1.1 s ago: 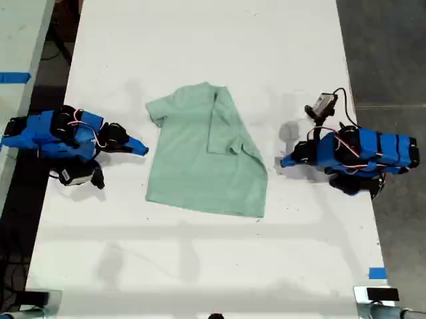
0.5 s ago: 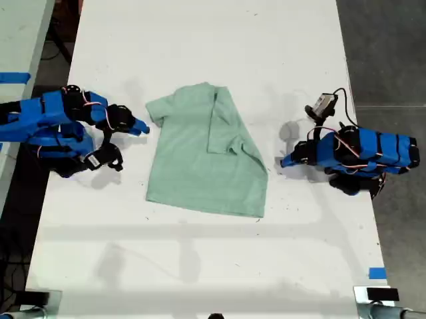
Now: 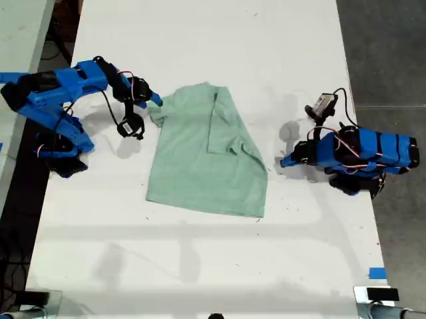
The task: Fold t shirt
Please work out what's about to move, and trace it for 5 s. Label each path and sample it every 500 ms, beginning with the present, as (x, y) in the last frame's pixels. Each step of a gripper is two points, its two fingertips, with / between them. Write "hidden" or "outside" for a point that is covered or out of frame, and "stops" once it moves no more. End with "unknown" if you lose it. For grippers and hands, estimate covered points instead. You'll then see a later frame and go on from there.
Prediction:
light green t-shirt: (205, 154) (204, 154) (207, 159) (208, 163) stops
robot's left gripper: (154, 100)/(163, 99) (164, 107)/(165, 107) (210, 124)/(212, 125) (191, 113)/(191, 114) (155, 144)/(155, 144) (152, 142)/(152, 142) stops

